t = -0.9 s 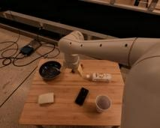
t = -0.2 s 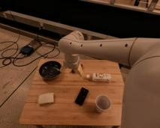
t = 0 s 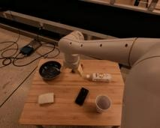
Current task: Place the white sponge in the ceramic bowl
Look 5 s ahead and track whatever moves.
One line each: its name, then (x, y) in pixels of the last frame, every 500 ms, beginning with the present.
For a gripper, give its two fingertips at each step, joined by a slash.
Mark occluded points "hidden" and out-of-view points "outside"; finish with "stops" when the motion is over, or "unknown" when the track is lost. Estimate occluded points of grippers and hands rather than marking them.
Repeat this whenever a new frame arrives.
white sponge: (46, 99) (46, 99) (46, 99) (46, 99) (46, 99) (46, 99) (46, 99) (46, 99) (46, 99) (46, 97) (44, 93)
robot's right gripper: (80, 79)/(62, 75) (80, 79)/(62, 75) (75, 77)/(57, 76) (63, 86)/(45, 88) (57, 93)/(39, 96) (55, 99)/(36, 104) (53, 101)/(35, 108) (53, 101)/(35, 108) (51, 102)/(40, 107) (46, 103)/(44, 104) (43, 100)/(42, 101)

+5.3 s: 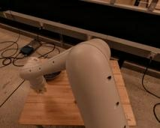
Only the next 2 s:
white sponge: (41, 89) (44, 77) (48, 71) (48, 68) (50, 70)
robot's right gripper: (42, 94)/(41, 95) (45, 81)/(44, 81) (53, 75)/(45, 77) (58, 71)/(44, 75) (58, 70)/(43, 74)

